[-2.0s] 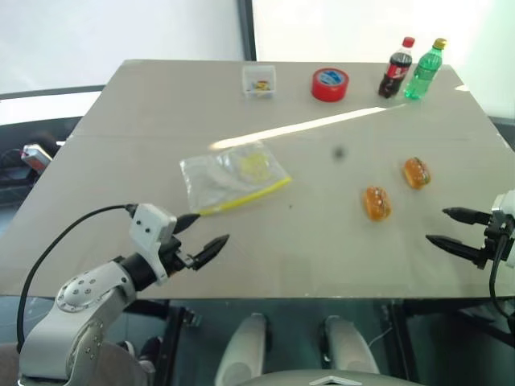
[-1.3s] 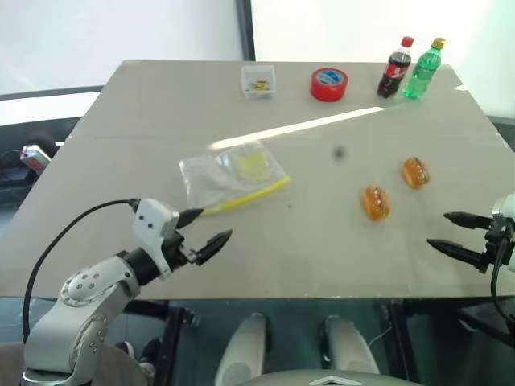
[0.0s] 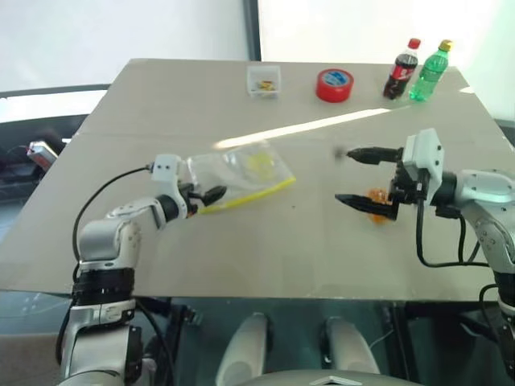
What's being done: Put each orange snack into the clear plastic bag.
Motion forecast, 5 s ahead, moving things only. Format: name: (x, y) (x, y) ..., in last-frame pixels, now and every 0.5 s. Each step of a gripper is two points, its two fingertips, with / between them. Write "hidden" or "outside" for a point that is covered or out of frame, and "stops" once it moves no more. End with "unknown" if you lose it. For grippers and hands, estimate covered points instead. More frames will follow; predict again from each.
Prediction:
clear plastic bag with yellow zipper: (239, 175) (261, 184) (280, 195) (281, 197) (282, 195) (280, 187) (289, 166) (280, 156) stops
left gripper: (198, 188)/(226, 187) (222, 207)/(233, 200) (237, 212)/(250, 206) (239, 213)/(252, 208) (239, 209)/(254, 206) (238, 198)/(256, 201) (237, 172)/(252, 184) (245, 179)/(253, 199) (248, 171)/(256, 191) (255, 178)/(257, 181) (256, 176)/(258, 179)
right gripper: (346, 154)/(335, 196) (340, 172)/(329, 209) (319, 174)/(313, 211) (314, 181)/(312, 218) (318, 188)/(318, 219) (316, 191)/(316, 205) (320, 179)/(321, 183) (312, 164)/(312, 167) (309, 158)/(310, 161) (310, 161)/(311, 164) (322, 157)/(318, 166)

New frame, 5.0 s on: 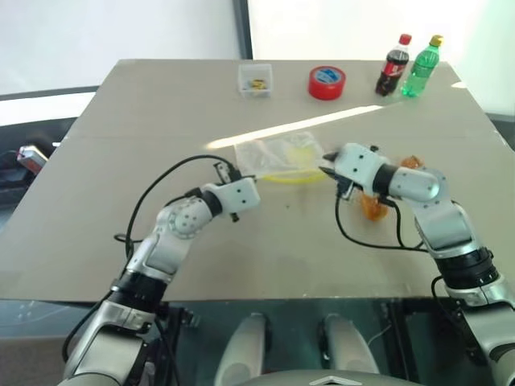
clear plastic bag with yellow zipper: (279, 158) (283, 153) (290, 154) (281, 154) (283, 152) (285, 150) (287, 148) (295, 152) (309, 161) (308, 163) (303, 167)
orange bun-shaped snack: (377, 203) (374, 203) (373, 203) (370, 203) (369, 201) (368, 199) (366, 196) (333, 175) (320, 163) (317, 165) (307, 170)
left gripper: (256, 176)/(258, 179) (260, 173)/(262, 175) (266, 170)/(269, 174) (265, 168)/(267, 171) (265, 165)/(267, 168) (265, 163)/(267, 167) (264, 162)/(266, 165) (275, 168)/(278, 171) (296, 180)/(297, 184) (289, 175)/(290, 178) (273, 175)/(275, 179)
right gripper: (322, 157)/(318, 166) (311, 165)/(310, 168) (305, 162)/(304, 166) (305, 143)/(299, 176) (324, 156)/(318, 183) (348, 174)/(341, 193) (373, 191)/(364, 202) (338, 171)/(328, 177) (327, 160)/(320, 170) (334, 164)/(317, 183) (413, 151)/(386, 169)

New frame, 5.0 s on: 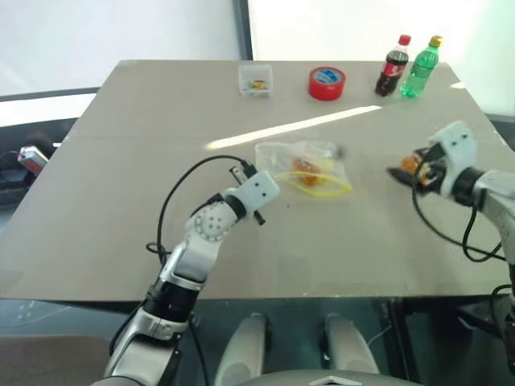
clear plastic bag with yellow zipper: (303, 167) (303, 166) (303, 166) (303, 166) (304, 165) (301, 164) (304, 165) (306, 167) (313, 163) (334, 153) (333, 165)
orange bun-shaped snack: (307, 170) (307, 170) (307, 170) (307, 169) (310, 162) (311, 160) (313, 160) (315, 161) (323, 158) (340, 154) (314, 170)
orange bun-shaped snack: (414, 170) (414, 170) (417, 165) (350, 189) (336, 185) (329, 176) (324, 178) (319, 180) (328, 173) (351, 161) (347, 172)
left gripper: (273, 175)/(275, 179) (274, 174)/(276, 177) (274, 174)/(276, 177) (276, 172)/(279, 175) (291, 180)/(293, 184) (296, 183)/(297, 187) (292, 183)/(294, 186) (289, 183)/(291, 186) (291, 175)/(293, 178) (298, 154)/(301, 158) (294, 159)/(297, 162)
right gripper: (413, 151)/(386, 169) (423, 160)/(399, 169) (423, 161)/(409, 173) (356, 188)/(345, 200) (338, 182)/(328, 191) (338, 172)/(330, 180) (345, 173)/(337, 182) (351, 173)/(344, 183) (359, 164)/(356, 168) (375, 119)/(371, 130) (359, 123)/(351, 154)

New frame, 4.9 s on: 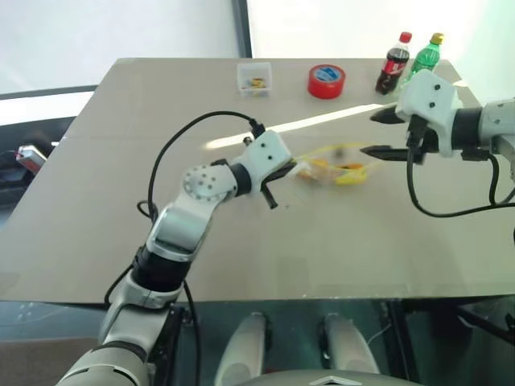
clear plastic bag with yellow zipper: (333, 165) (332, 165) (336, 166) (336, 166) (336, 166) (337, 167) (335, 167) (333, 164) (332, 164) (332, 132) (326, 155)
orange bun-shaped snack: (314, 170) (314, 169) (315, 170) (315, 170) (315, 170) (316, 172) (315, 173) (315, 174) (315, 174) (300, 142) (297, 154)
orange bun-shaped snack: (348, 172) (344, 173) hidden hidden hidden (350, 174) (348, 175) (346, 174) (345, 174) (332, 154) (330, 150)
left gripper: (294, 160)/(297, 163) (295, 156)/(297, 159) (300, 159)/(302, 162) (300, 160)/(302, 163) (300, 160)/(302, 163) (301, 161)/(302, 164) (294, 161)/(295, 164) (287, 159)/(289, 162) (286, 159)/(288, 162) (306, 86)/(308, 89) (292, 157)/(303, 178)
right gripper: (369, 118)/(360, 150) (318, 140)/(315, 173) (299, 154)/(302, 168) (304, 154)/(304, 168) (304, 157)/(304, 164) (311, 158)/(312, 162) (356, 155)/(356, 159) (387, 144)/(387, 148) (381, 143)/(378, 155) (401, 117)/(389, 151) (430, 134)/(411, 168)

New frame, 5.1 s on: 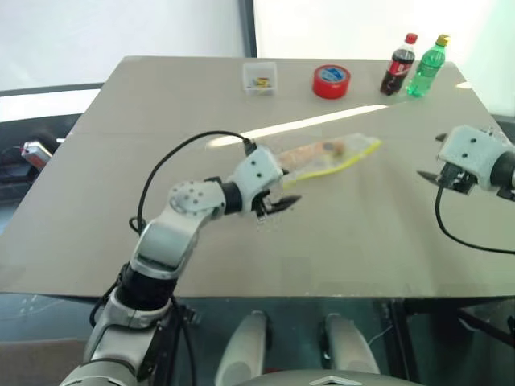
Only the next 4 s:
clear plastic bag with yellow zipper: (325, 159) (323, 160) (318, 161) (318, 163) (318, 164) (316, 166) (320, 178) (323, 190) (324, 195)
orange bun-shaped snack: (296, 157) (295, 158) (291, 159) (291, 160) (292, 160) (291, 160) (297, 165) (303, 170) (305, 172)
orange bun-shaped snack: (330, 149) (328, 150) (325, 150) (325, 151) (326, 151) (325, 151) (333, 163) (341, 174) (344, 179)
left gripper: (290, 171)/(302, 196) (233, 192)/(251, 210) (213, 191)/(232, 207) (219, 190)/(237, 206) (225, 189)/(242, 205) (231, 189)/(247, 205) (230, 194)/(246, 210) (228, 198)/(244, 214) (220, 203)/(237, 220)
right gripper: (435, 138)/(416, 171) (432, 185)/(415, 210) (433, 150)/(410, 171) (408, 145)/(393, 168) (384, 140)/(376, 165) (363, 143)/(363, 158) (374, 170)/(372, 185) (386, 196)/(380, 213) (406, 204)/(399, 221)

